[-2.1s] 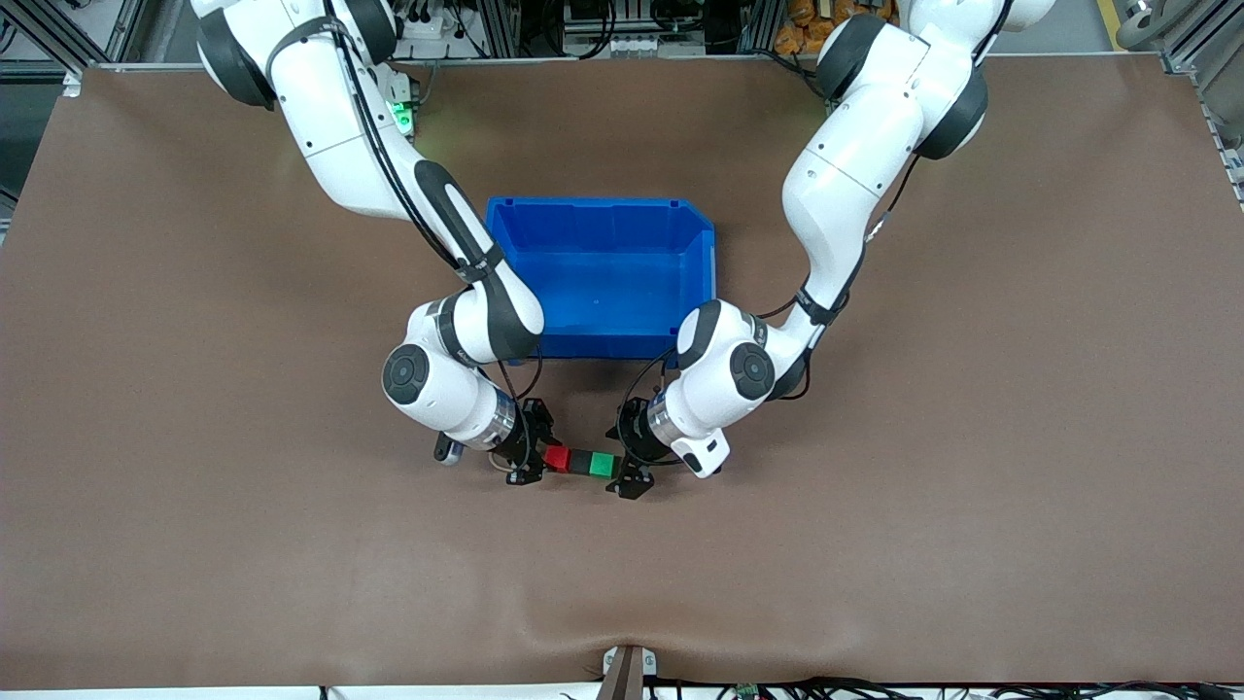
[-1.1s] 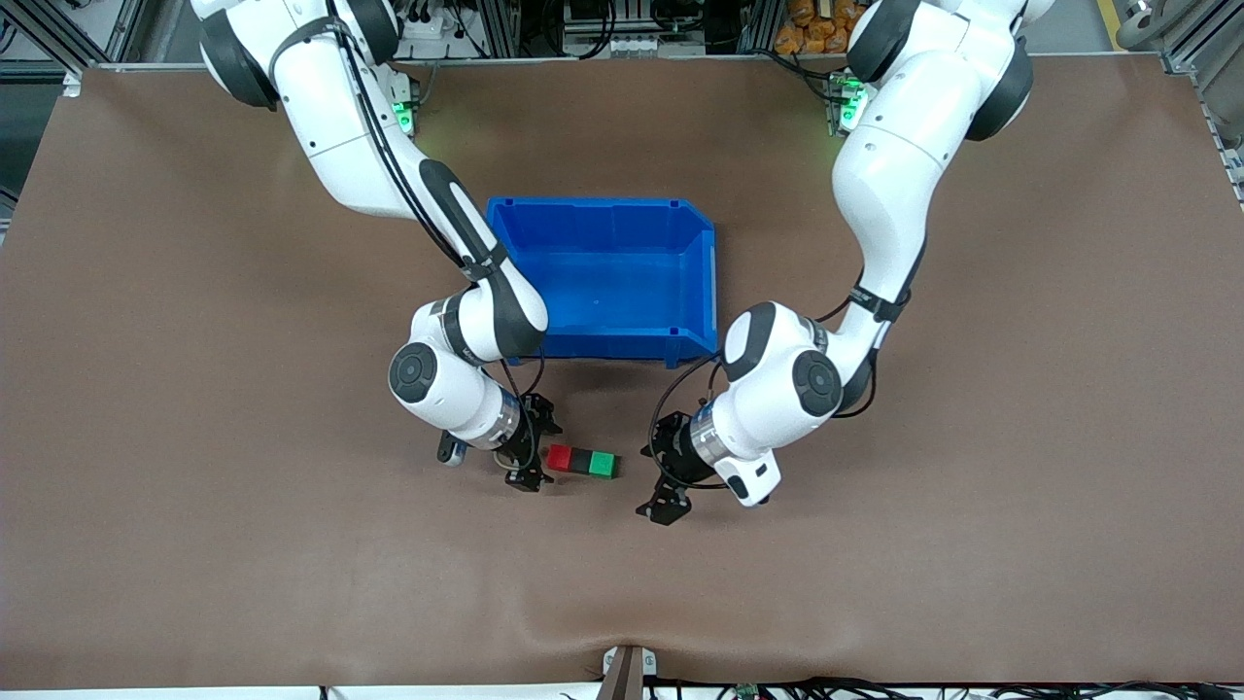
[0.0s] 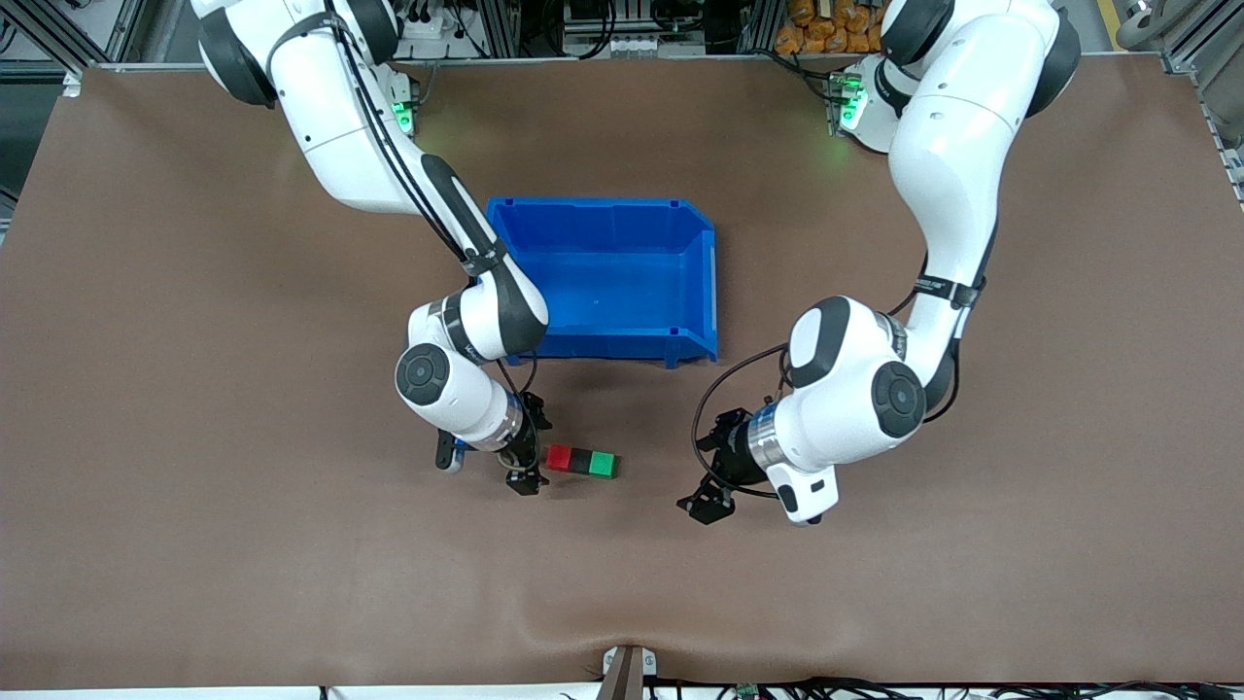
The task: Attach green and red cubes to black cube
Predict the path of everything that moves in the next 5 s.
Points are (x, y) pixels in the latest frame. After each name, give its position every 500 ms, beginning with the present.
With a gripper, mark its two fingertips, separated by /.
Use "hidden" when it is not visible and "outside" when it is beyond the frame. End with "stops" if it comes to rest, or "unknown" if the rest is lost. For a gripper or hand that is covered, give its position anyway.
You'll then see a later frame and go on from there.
robot's left gripper: (682, 502)/(699, 447) (699, 494)/(722, 442) (716, 483)/(747, 435) (754, 461)/(796, 420) (789, 454)/(833, 413) (819, 437)/(870, 402) (831, 420)/(886, 387) (853, 409)/(911, 378) (862, 389)/(923, 360) (868, 376)/(930, 348) (880, 352)/(948, 328)
robot's right gripper: (546, 429)/(543, 480) (543, 414)/(543, 466) (525, 412)/(526, 467) (507, 407)/(518, 460) (450, 400)/(474, 453) (392, 397)/(424, 447) (321, 400)/(362, 444) (253, 400)/(308, 427) (191, 391)/(253, 410) (115, 364)/(182, 374) (90, 339)/(159, 349)

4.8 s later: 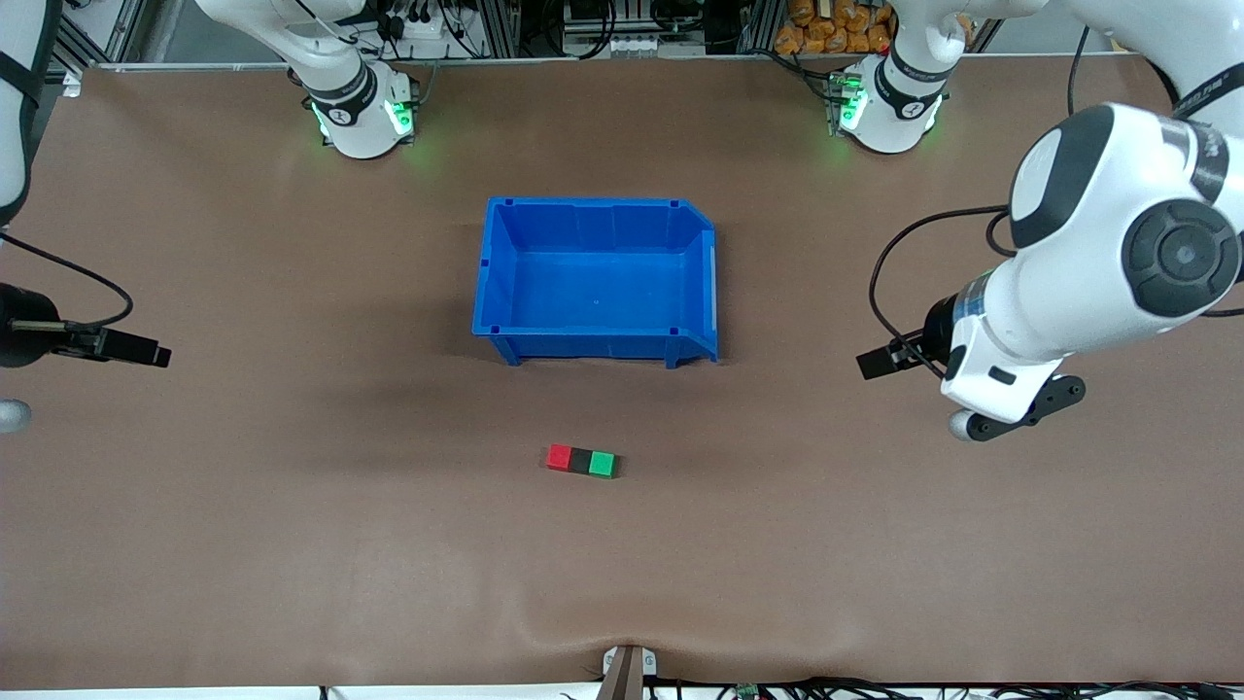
robot's left gripper: (872, 367)/(937, 341) (888, 335)/(959, 314) (895, 333)/(969, 315) (914, 339)/(987, 319) (955, 335)/(1032, 315) (990, 319)/(1074, 306) (1022, 321)/(1104, 307) (1013, 317)/(1097, 307) (1011, 299)/(1095, 293) (1019, 291)/(1100, 288) (1010, 276)/(1089, 273)
robot's right gripper: (97, 348)/(165, 358) (78, 325)/(148, 335) (65, 304)/(136, 313) (46, 280)/(120, 286) (27, 254)/(105, 258) (37, 235)/(114, 239) (50, 233)/(130, 234) (31, 222)/(114, 223) stops

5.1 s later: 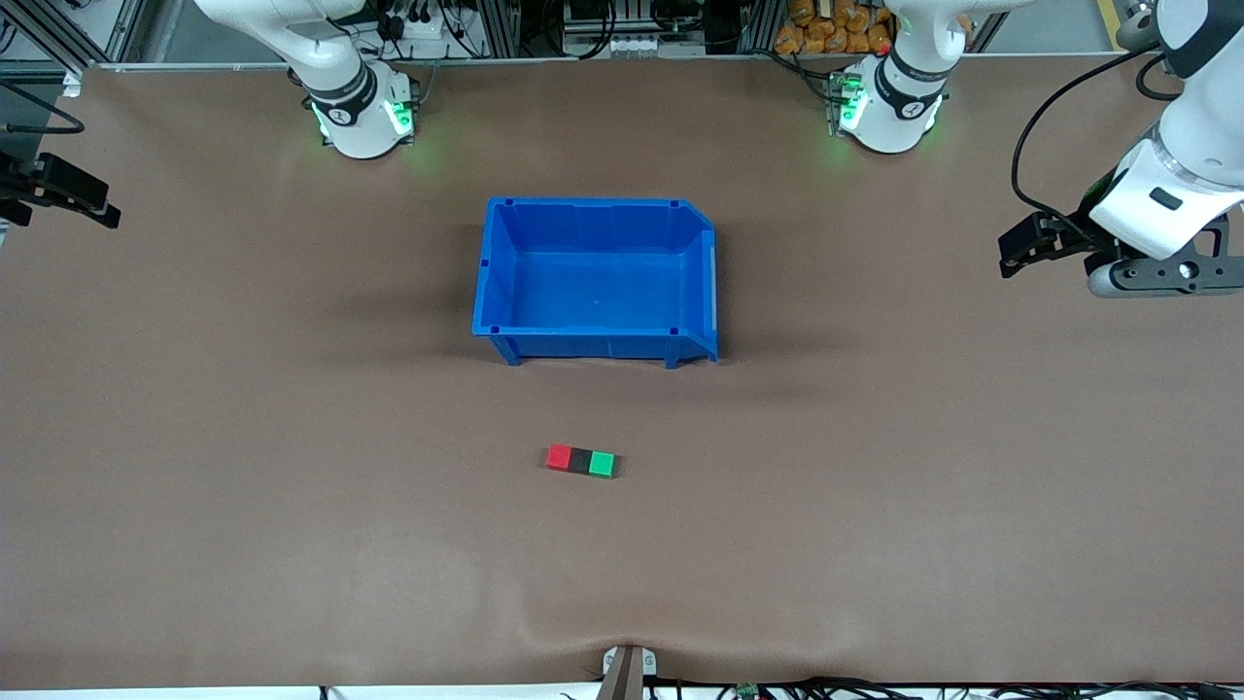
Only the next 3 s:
robot's left gripper: (1011, 276)/(1091, 273) (1026, 295)/(1108, 293) (1033, 289)/(1116, 286) (1054, 278)/(1140, 283) stops

